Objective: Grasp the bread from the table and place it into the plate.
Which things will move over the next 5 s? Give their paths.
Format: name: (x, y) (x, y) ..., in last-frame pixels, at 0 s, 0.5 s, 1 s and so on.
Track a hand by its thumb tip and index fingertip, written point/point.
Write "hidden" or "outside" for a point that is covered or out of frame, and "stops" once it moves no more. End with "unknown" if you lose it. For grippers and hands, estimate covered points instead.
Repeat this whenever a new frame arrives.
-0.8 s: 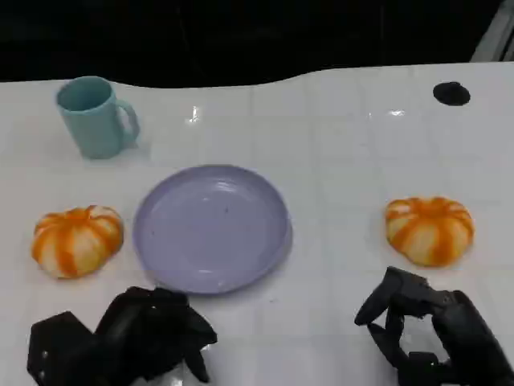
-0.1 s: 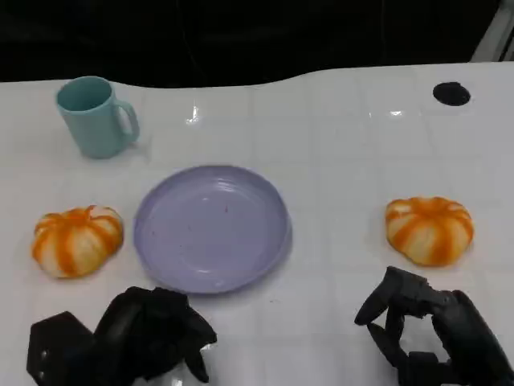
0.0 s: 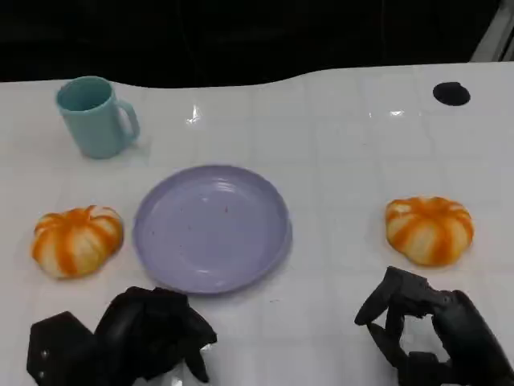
orange striped bread roll: (430, 231) (430, 231) (430, 231) (430, 231) (430, 231) (429, 229) (429, 225) (428, 222) (403, 204) (348, 192) (282, 200)
right robot hand: (369, 324)/(356, 322) (380, 302)/(364, 282) (395, 283)/(377, 239) (411, 278)/(393, 205) (414, 272)/(396, 190) (415, 267)/(399, 192) (417, 263)/(404, 202) (419, 259)/(408, 212) (398, 244)/(386, 201) (348, 233)/(333, 191) (285, 241)/(267, 198)

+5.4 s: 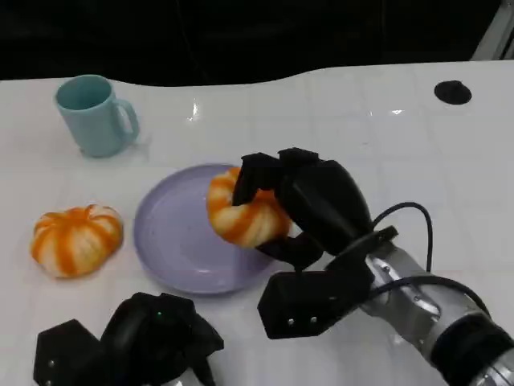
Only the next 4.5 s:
orange striped bread roll: (249, 207) (224, 224) (200, 240) stops
right robot hand: (254, 246)/(234, 204) (232, 240)/(212, 181) (210, 235)/(190, 158) (228, 250)/(208, 163) (265, 269)/(244, 182) (315, 284)/(297, 241) (365, 300)/(350, 300) (371, 314)/(356, 314) (377, 328)/(362, 329) (380, 337)/(365, 338)

